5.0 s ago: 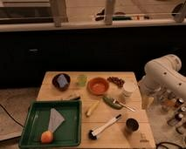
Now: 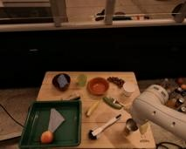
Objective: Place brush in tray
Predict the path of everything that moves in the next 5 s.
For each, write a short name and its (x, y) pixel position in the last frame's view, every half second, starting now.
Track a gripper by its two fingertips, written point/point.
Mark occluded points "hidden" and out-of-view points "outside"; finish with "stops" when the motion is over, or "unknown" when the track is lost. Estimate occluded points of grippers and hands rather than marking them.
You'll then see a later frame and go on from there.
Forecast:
robot's right gripper: (143, 132)/(126, 111) (141, 134)/(123, 113) (138, 135)/(120, 115) (136, 136)/(116, 117) (133, 137)/(114, 118) (131, 137)/(112, 119) (129, 138)/(110, 119) (126, 139)/(109, 120) (123, 139)/(106, 119) (120, 139)/(105, 119) (118, 138)/(105, 117)

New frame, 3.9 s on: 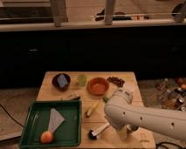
robot's right gripper: (123, 139)/(107, 119) (120, 139)/(105, 119) (119, 138)/(105, 117) (116, 138)/(103, 117) (114, 137)/(102, 116) (111, 136)/(100, 115) (110, 136)/(100, 114) (111, 137)/(102, 115) (109, 137)/(100, 116) (108, 134)/(102, 120) (106, 128)/(105, 125)

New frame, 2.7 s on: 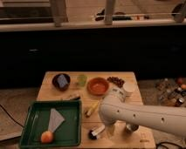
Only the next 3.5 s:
white dish brush with black bristles: (103, 128) (103, 128) (103, 128) (103, 128) (102, 126) (102, 124) (102, 123) (102, 121)
robot's right gripper: (110, 136)/(99, 114) (111, 136)/(101, 115) (110, 137)/(101, 116) (108, 136)/(100, 116) (107, 132)/(103, 122) (107, 128)/(106, 126) (107, 124)/(106, 122) (106, 121)/(105, 118)

